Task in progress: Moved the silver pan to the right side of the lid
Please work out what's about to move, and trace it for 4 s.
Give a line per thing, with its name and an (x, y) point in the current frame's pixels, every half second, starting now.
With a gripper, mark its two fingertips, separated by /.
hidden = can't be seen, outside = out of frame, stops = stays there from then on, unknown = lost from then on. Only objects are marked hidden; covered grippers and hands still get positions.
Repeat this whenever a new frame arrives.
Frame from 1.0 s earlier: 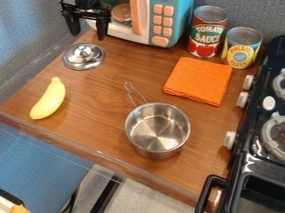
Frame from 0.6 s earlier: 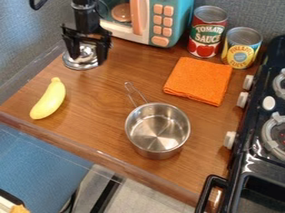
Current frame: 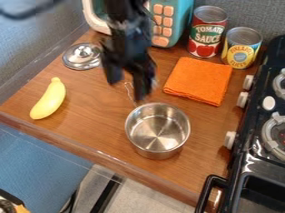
silver pan with wire handle: (157, 129) (157, 129) (156, 133) (158, 131) (151, 101) (144, 72) (130, 62) (120, 62) (122, 62)
black robot gripper: (112, 84)/(139, 100) (145, 137)/(170, 164) (168, 152)/(192, 176) (173, 151)/(183, 163) (167, 114)/(173, 121) (164, 80)/(170, 85) (149, 69)/(155, 72) (136, 72)/(145, 77) (133, 68)/(152, 76)

